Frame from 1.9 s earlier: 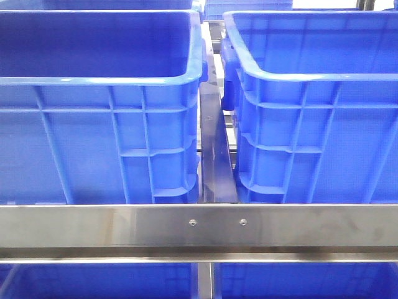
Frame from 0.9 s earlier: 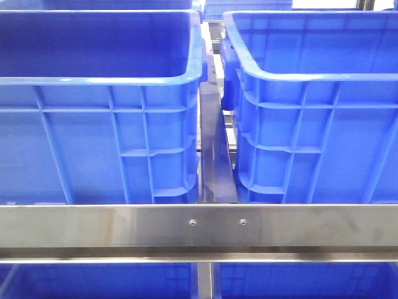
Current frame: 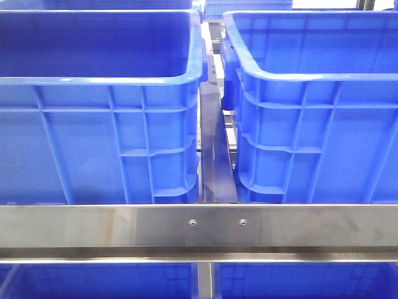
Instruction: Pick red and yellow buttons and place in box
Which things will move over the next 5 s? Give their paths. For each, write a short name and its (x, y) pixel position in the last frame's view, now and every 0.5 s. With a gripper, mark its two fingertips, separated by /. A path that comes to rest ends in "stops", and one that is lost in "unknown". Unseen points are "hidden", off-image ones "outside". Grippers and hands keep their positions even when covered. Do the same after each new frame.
left gripper: outside outside outside outside outside (58, 93)/(105, 87) (75, 115)/(111, 111) (87, 117)/(101, 116) outside outside outside

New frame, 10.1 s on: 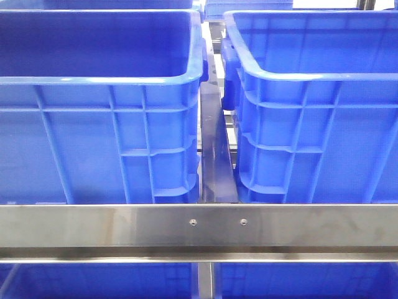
red push button: hidden hidden (360, 43) (335, 73) hidden hidden (325, 87) stops
right gripper: outside outside (350, 27)/(376, 29) (319, 67)/(345, 68) (311, 79)/(340, 80) (303, 73)/(352, 74) (305, 43)/(361, 42) outside outside outside outside

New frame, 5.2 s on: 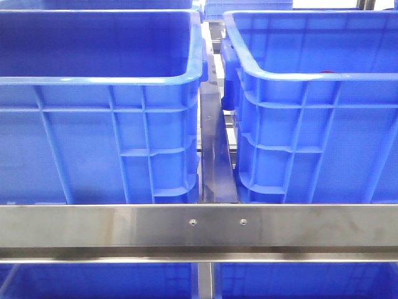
left gripper: outside outside (0, 73)/(37, 69) (9, 87)/(40, 83) (25, 109)/(44, 107) outside outside outside outside outside outside

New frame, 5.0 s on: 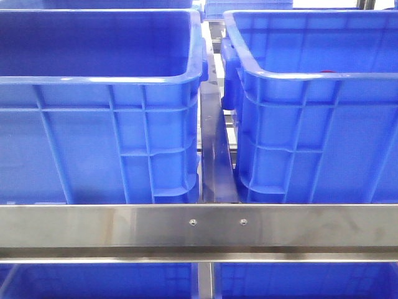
yellow push button: hidden hidden hidden hidden hidden hidden hidden hidden (397, 22) (389, 48) (380, 74)

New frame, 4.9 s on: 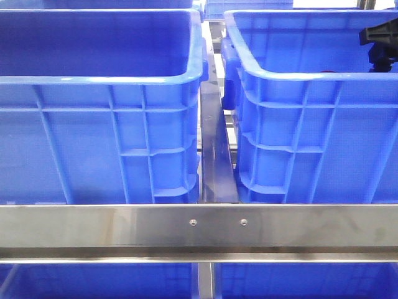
yellow push button: (380, 74) hidden hidden hidden (384, 84) stops
right gripper: (371, 61)/(395, 62) (372, 69)/(396, 70) (368, 74)/(397, 76) (374, 60)/(397, 62) (382, 42)/(397, 44) outside outside outside outside outside outside

